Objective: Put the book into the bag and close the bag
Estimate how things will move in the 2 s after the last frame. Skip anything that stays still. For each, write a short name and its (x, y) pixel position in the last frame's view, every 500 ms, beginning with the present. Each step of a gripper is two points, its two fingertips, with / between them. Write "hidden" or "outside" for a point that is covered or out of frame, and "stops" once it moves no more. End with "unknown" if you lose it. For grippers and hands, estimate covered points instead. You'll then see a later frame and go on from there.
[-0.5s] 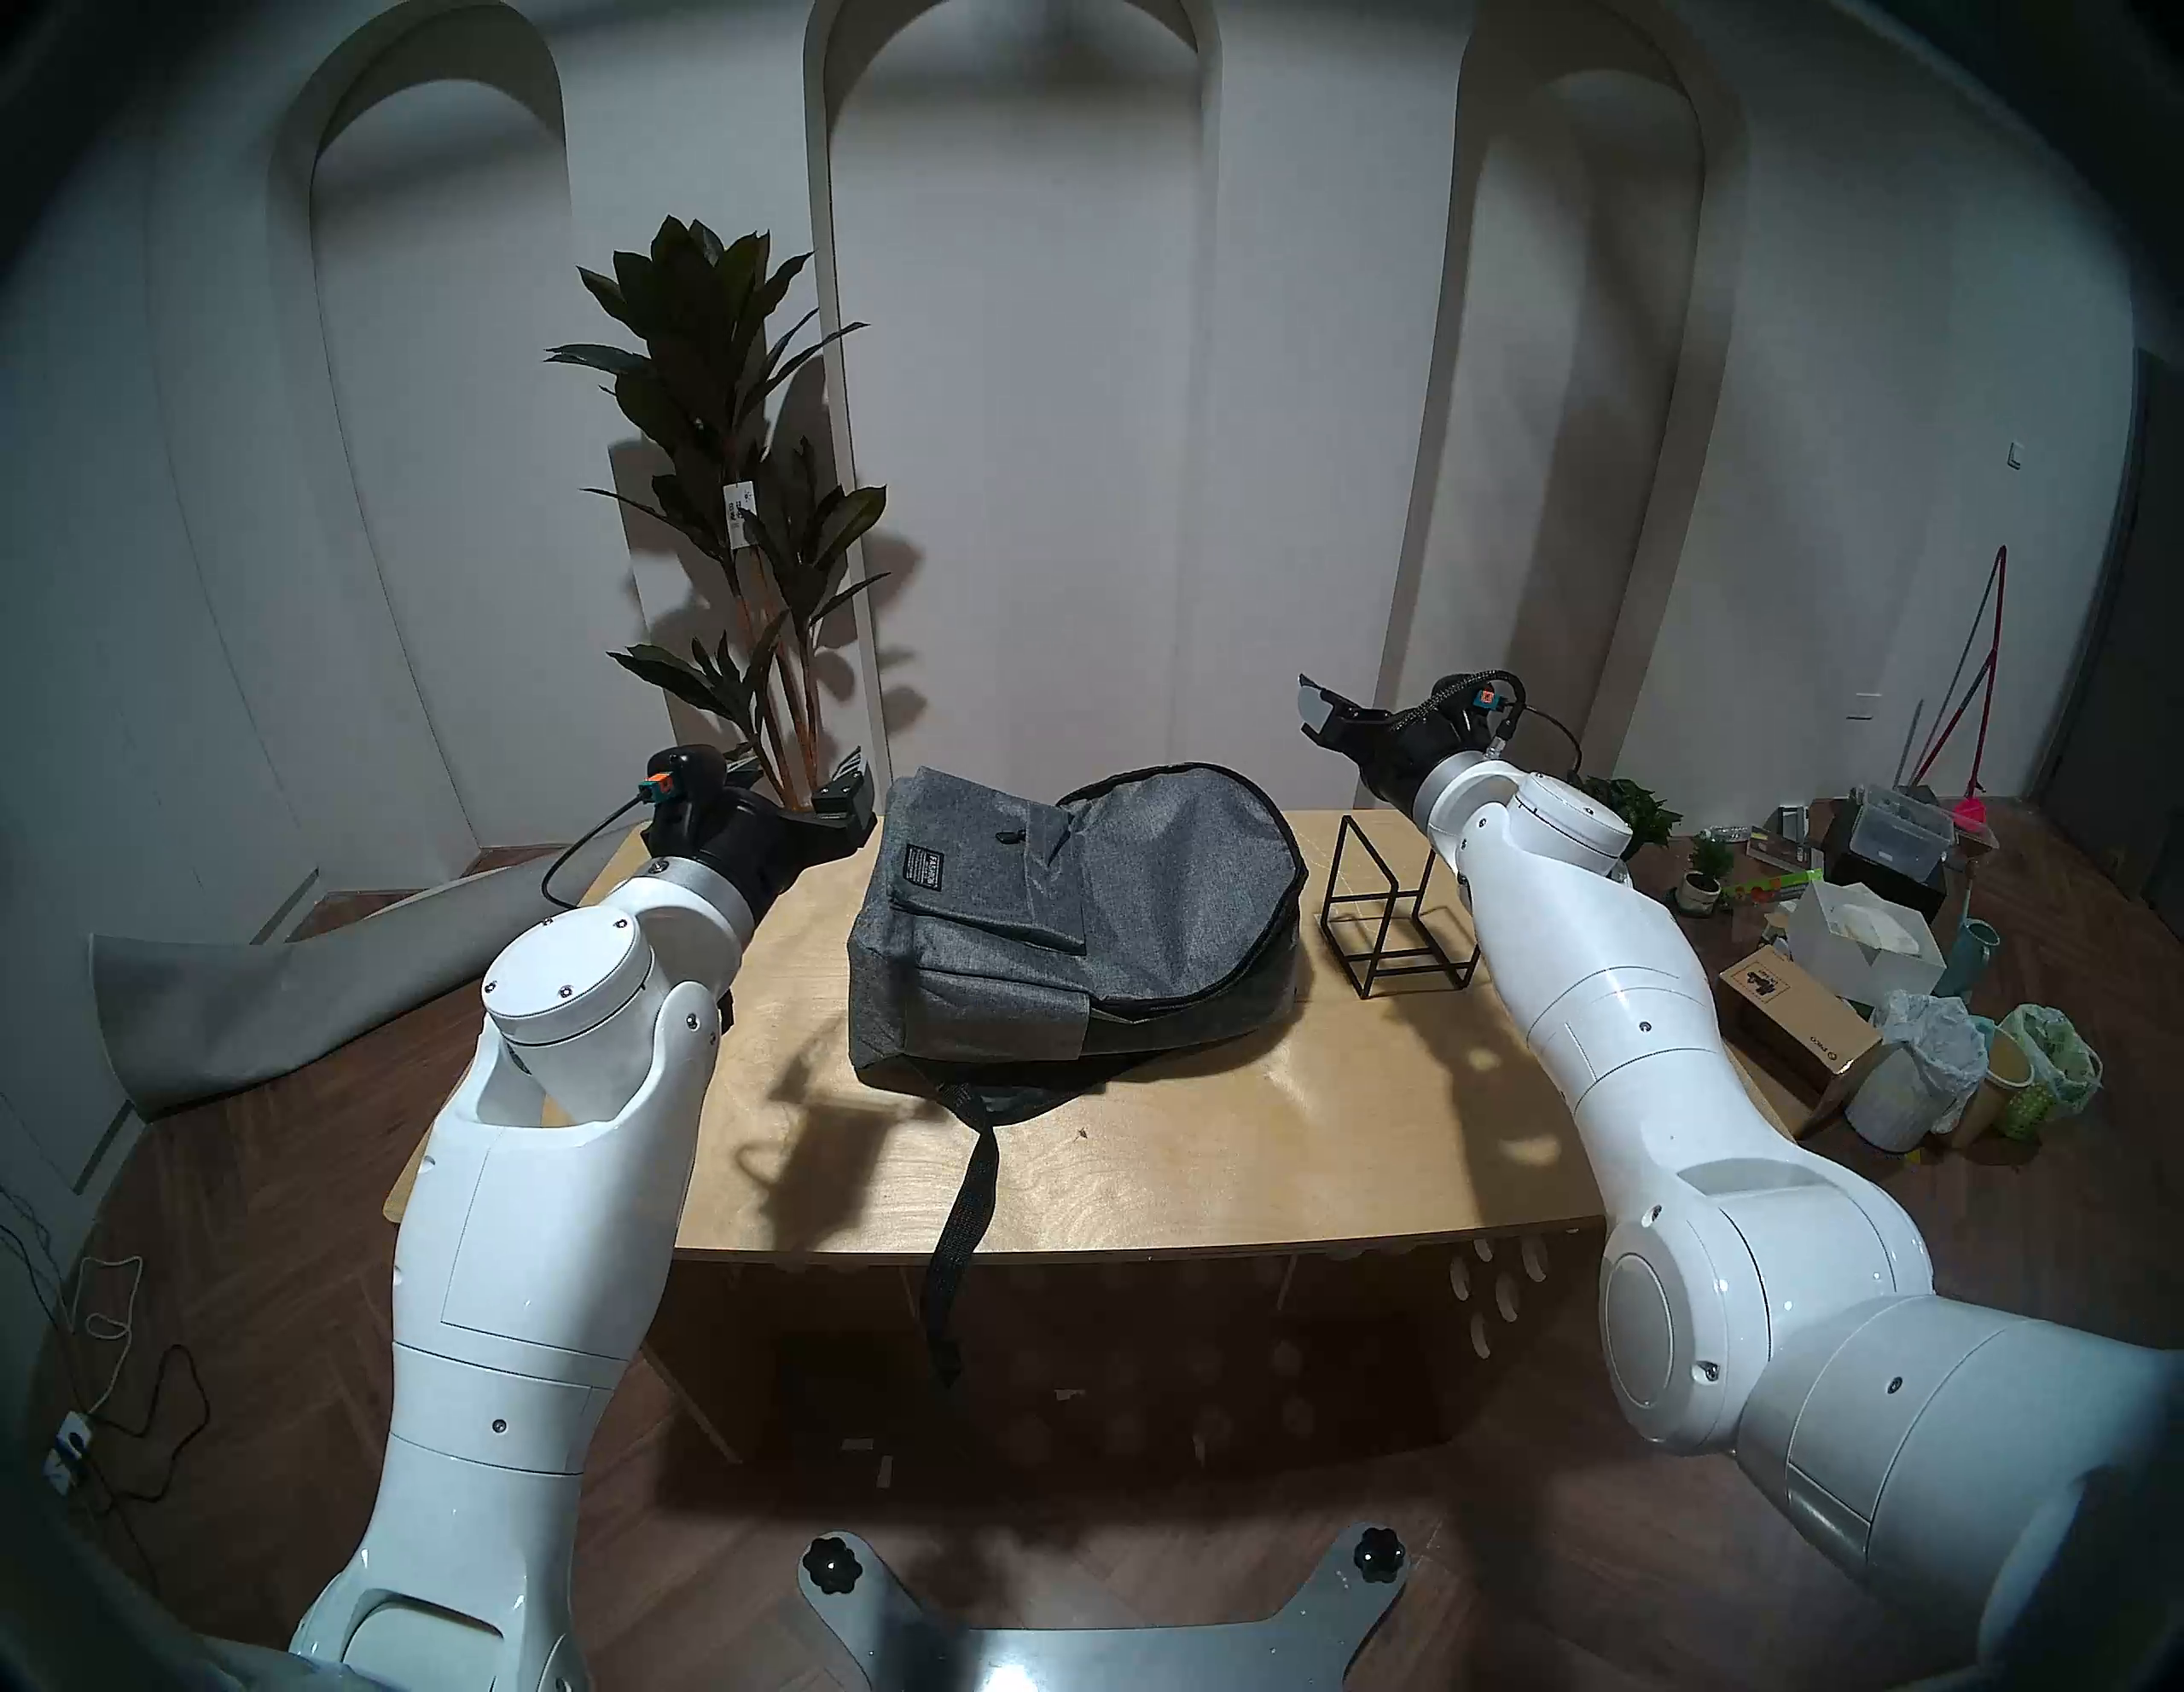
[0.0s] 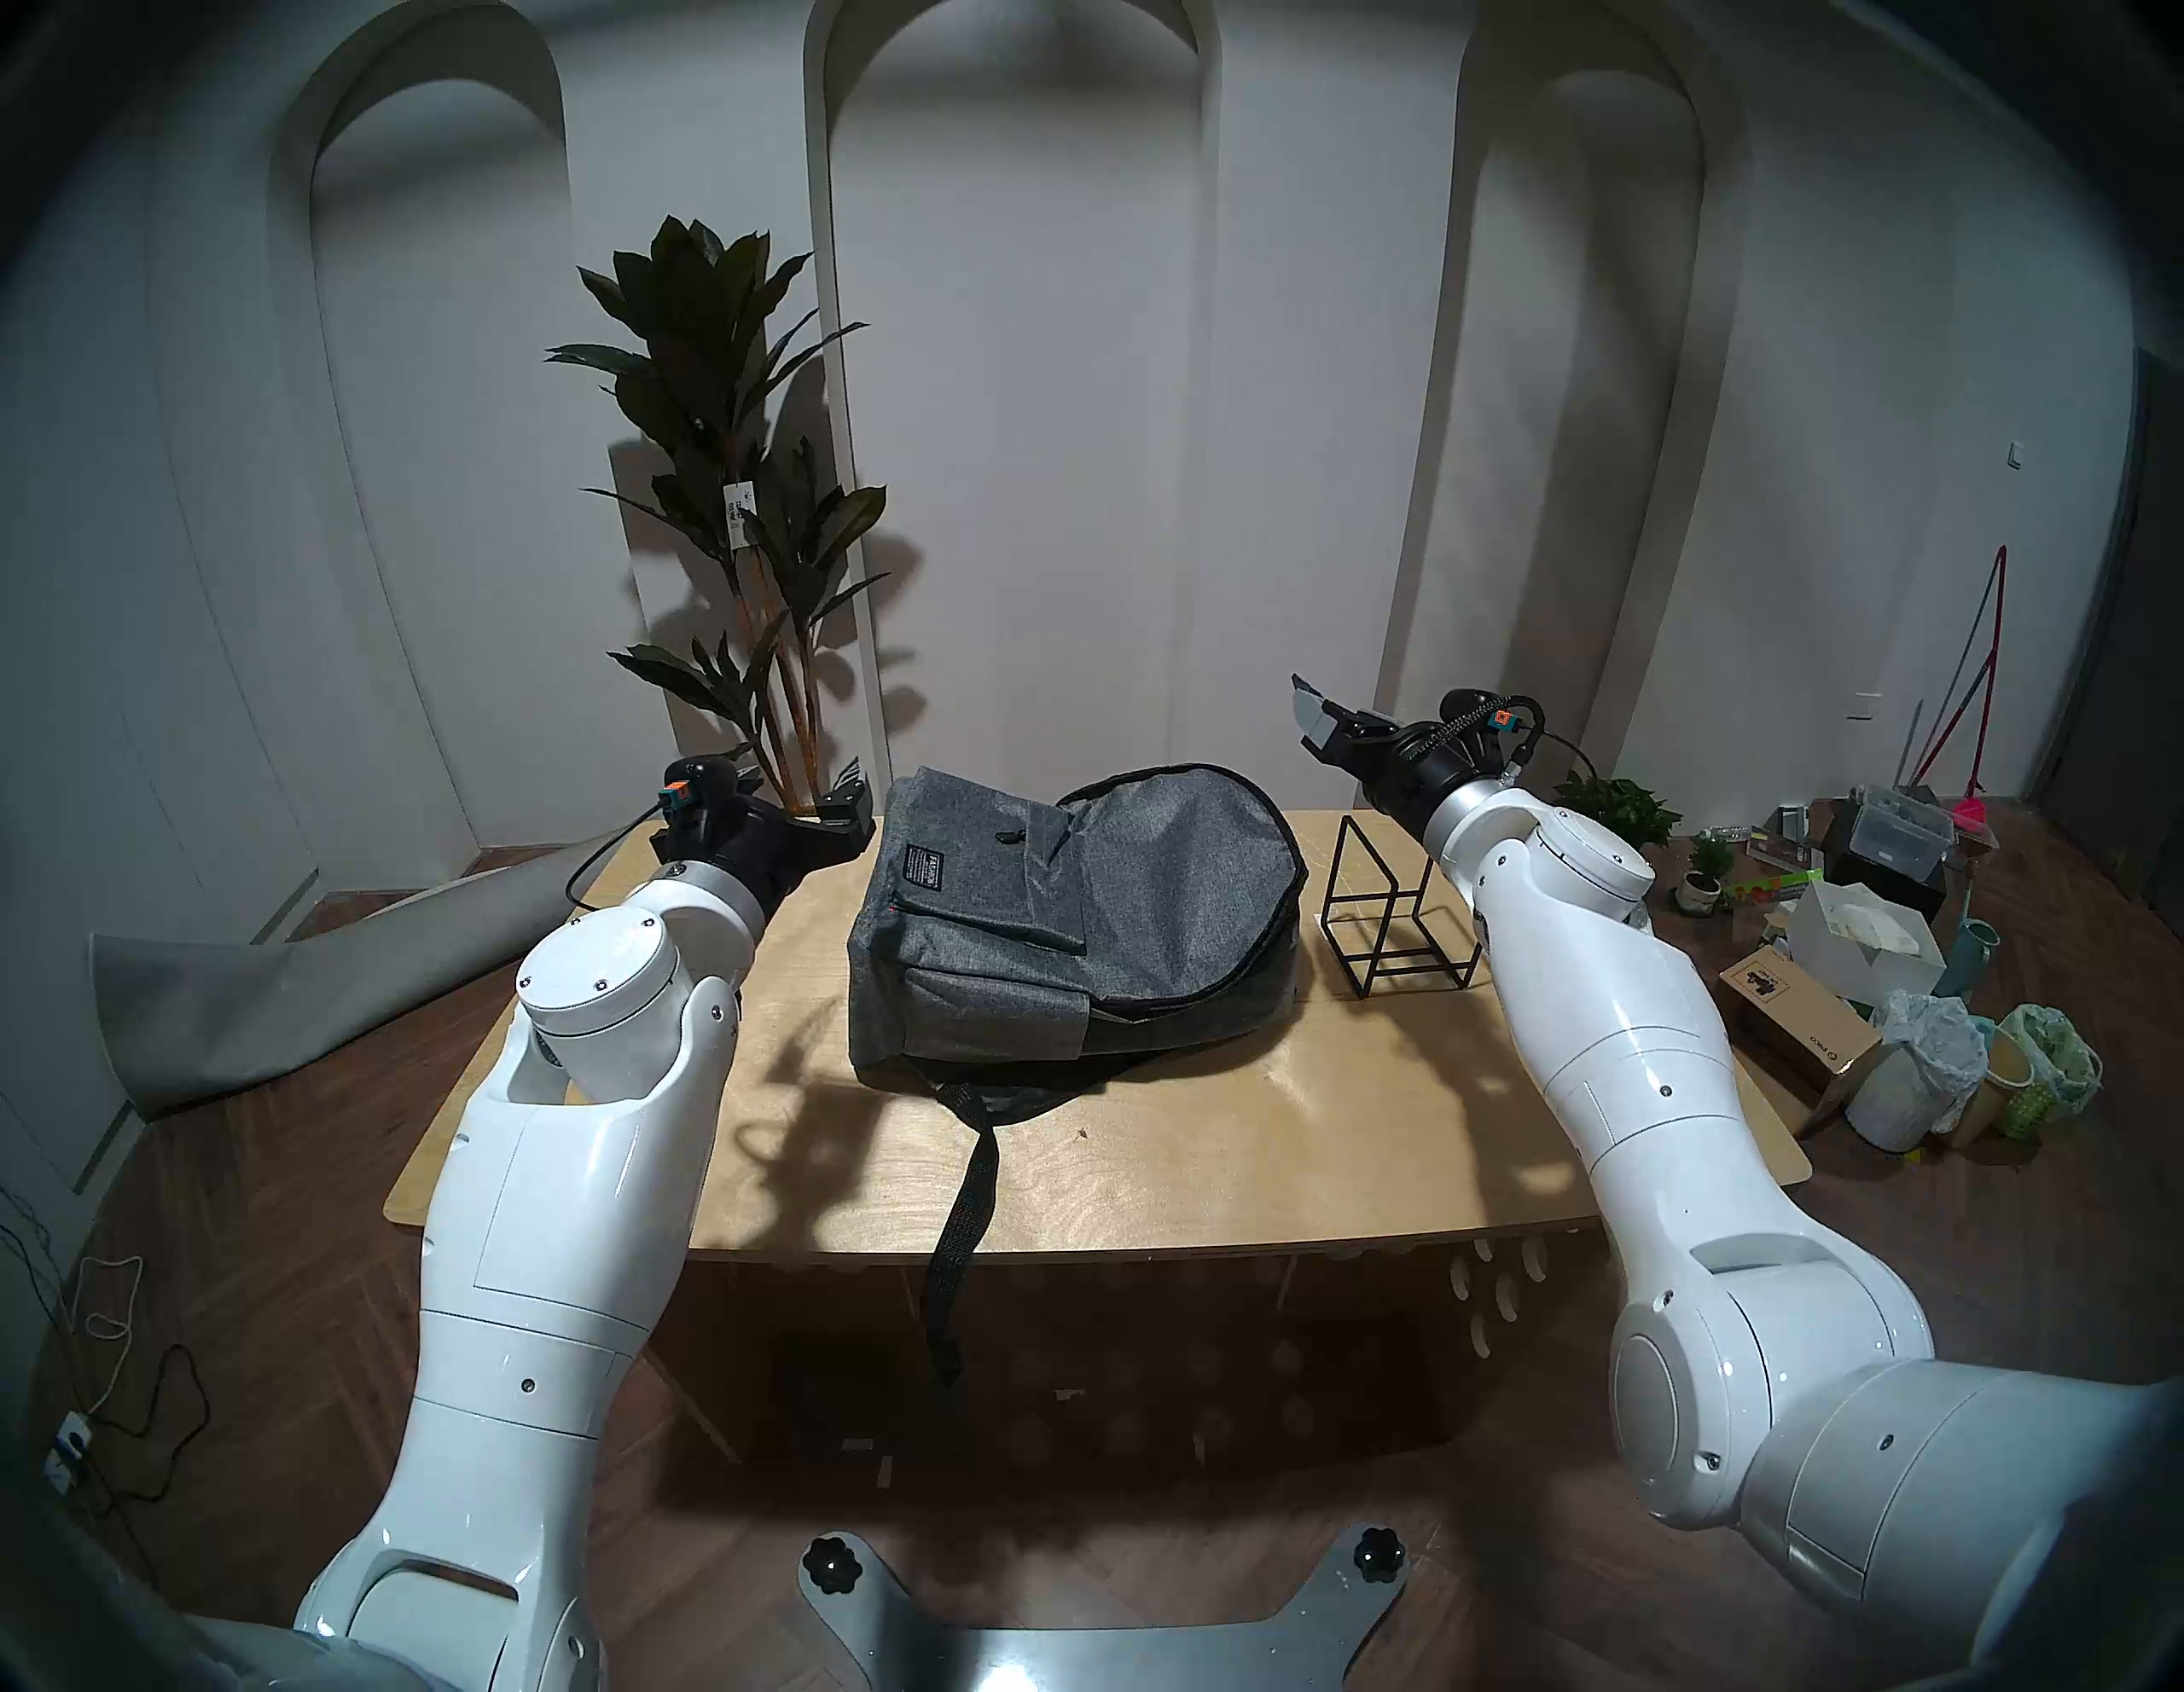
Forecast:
robot's left gripper: (750, 771)/(845, 766) (739, 760)/(835, 759) (733, 732)/(832, 737) (726, 720)/(828, 731) (736, 750)/(836, 769)
robot's right gripper: (1343, 707)/(1282, 691) (1346, 712)/(1285, 705) (1355, 725)/(1286, 722) (1397, 739)/(1310, 732) (1449, 777)/(1350, 765)

